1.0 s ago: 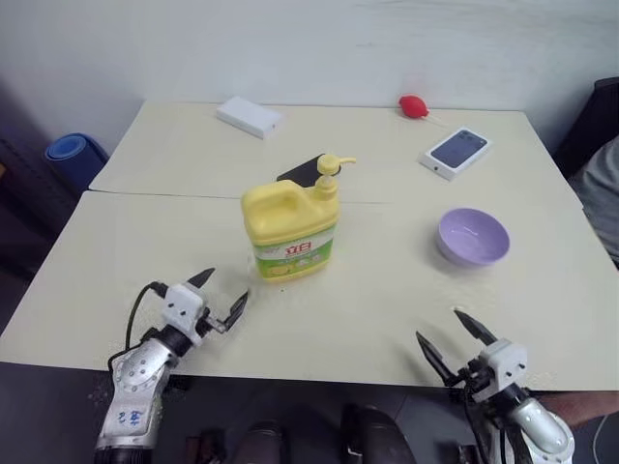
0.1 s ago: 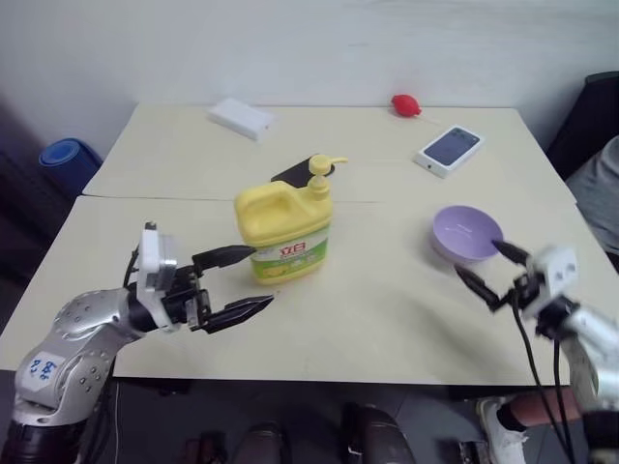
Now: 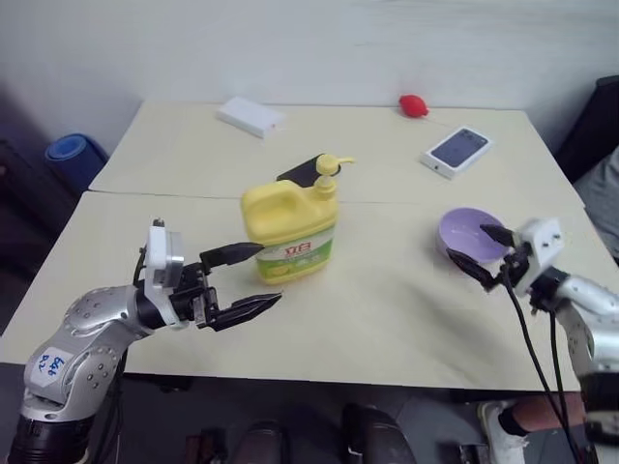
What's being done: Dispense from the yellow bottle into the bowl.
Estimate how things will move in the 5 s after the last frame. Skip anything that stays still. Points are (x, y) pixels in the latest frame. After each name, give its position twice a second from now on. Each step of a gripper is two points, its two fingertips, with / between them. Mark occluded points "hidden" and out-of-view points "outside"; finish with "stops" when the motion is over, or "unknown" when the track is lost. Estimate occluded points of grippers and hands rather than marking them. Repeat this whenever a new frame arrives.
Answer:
purple bowl: (472, 238) (472, 238) (430, 214) (380, 201) (372, 180) (373, 181) (375, 180) (376, 181) (391, 194) (455, 243) (485, 261)
left gripper: (264, 246)/(282, 295) (272, 245)/(290, 292) (251, 210)/(262, 244) (309, 127)/(313, 132) (348, 136)/(351, 141) (347, 134)/(349, 139) (348, 143)/(351, 148) (350, 160)/(353, 164) (338, 185)/(341, 190) (271, 215)/(277, 225) (210, 264)/(226, 289)
right gripper: (446, 248)/(480, 225) (432, 251)/(451, 237) (407, 239)/(420, 230) (365, 233)/(373, 221) (360, 215)/(368, 202) (360, 215)/(368, 202) (360, 215)/(369, 201) (361, 216)/(371, 202) (376, 227)/(386, 215) (432, 267)/(443, 256) (449, 287)/(461, 268)

